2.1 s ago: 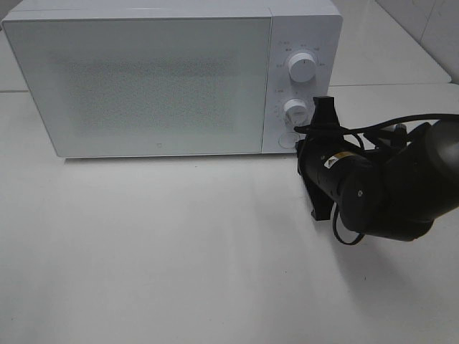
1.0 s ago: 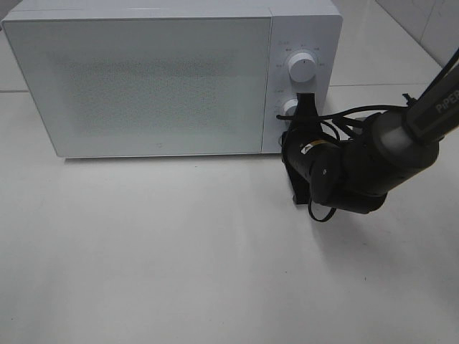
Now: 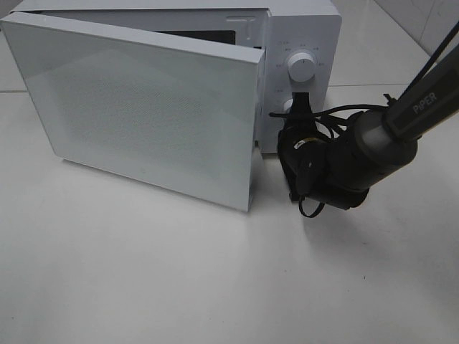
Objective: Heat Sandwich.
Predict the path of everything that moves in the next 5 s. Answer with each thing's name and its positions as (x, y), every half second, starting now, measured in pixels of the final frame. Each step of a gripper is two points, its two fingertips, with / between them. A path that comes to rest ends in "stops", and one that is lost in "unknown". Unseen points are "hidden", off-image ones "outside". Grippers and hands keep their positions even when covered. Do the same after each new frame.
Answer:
white microwave door: (140, 110) (98, 141) (83, 148) stops
right gripper: (288, 137)/(288, 141) (288, 136)/(288, 141) (290, 134)/(290, 138) (291, 140)/(291, 144) (283, 141)/(284, 146) (268, 139)/(271, 145) (271, 143)/(273, 156) (284, 150)/(285, 175) (295, 158)/(292, 198) (300, 166)/(293, 219) (304, 163)/(297, 218)

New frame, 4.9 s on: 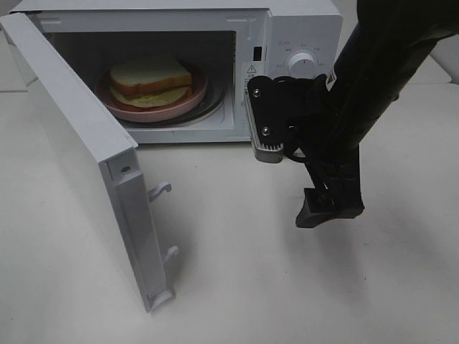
right gripper: (305, 169)/(297, 224) (302, 139)/(296, 193) (270, 115)/(265, 169) (238, 103)/(233, 153) (215, 97)/(211, 144) (195, 94)/(192, 139) (183, 93)/(180, 136) (174, 93)/(171, 134) (166, 96)/(163, 132) (160, 102)/(157, 130) (158, 115)/(158, 124)

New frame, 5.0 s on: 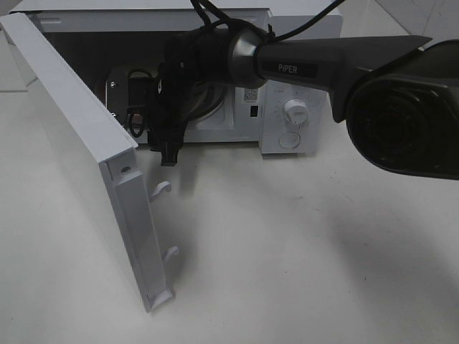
pink plate with sandwich: (151, 90) (166, 95) (169, 97) (172, 98) (171, 101) (165, 105) (169, 108) (185, 113) (221, 135) (256, 149) (281, 162)
right gripper: (158, 115)/(158, 124) (166, 120)/(165, 129) (171, 123)/(170, 131) (177, 125)/(176, 134) (181, 129)/(179, 138) (182, 134)/(176, 146) (194, 138)/(190, 148) (215, 145)/(211, 155) (255, 170)/(250, 181) (281, 200)/(275, 216) (305, 221)/(310, 237)

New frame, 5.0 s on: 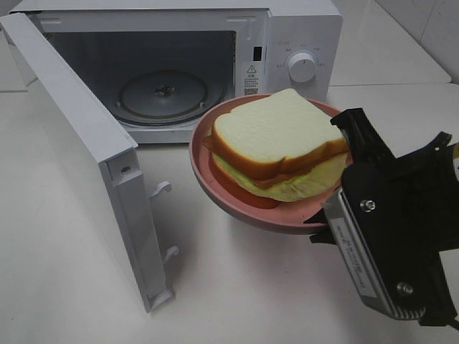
pink plate with sandwich: (281, 162) (338, 150) (396, 140) (437, 134) (455, 134) (458, 127) (458, 149) (458, 178) (458, 208) (458, 213) (458, 219)
right gripper: (305, 221)/(310, 237) (356, 208)/(359, 223) (409, 196)/(409, 210) (445, 185)/(444, 198) (456, 177)/(456, 188) (456, 154)/(456, 166) (446, 167)/(445, 179) (435, 189)/(432, 201) (423, 211)/(419, 224) (420, 217)/(415, 229) (417, 222)/(411, 234)

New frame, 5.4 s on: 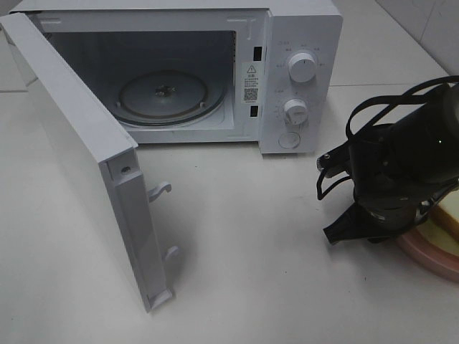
right gripper: (415, 226)/(408, 239) (412, 211)/(394, 231) (412, 201)/(387, 223) (430, 208)/(388, 202) (437, 185)/(448, 203) outside outside outside outside outside outside

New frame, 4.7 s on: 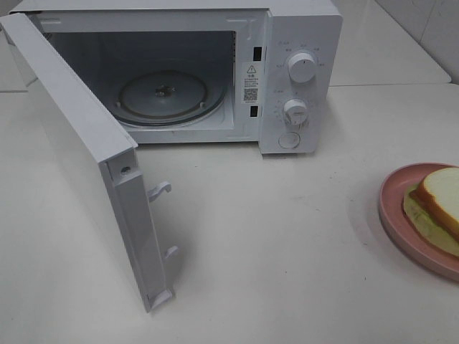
white microwave door: (83, 148) (83, 148) (83, 148) (83, 148) (83, 148) (83, 148) (83, 148) (83, 148) (83, 148) (114, 123) (146, 98)
left gripper: outside outside outside outside outside outside outside outside (28, 97)/(31, 141) (64, 97)/(70, 139) (100, 97)/(109, 136)

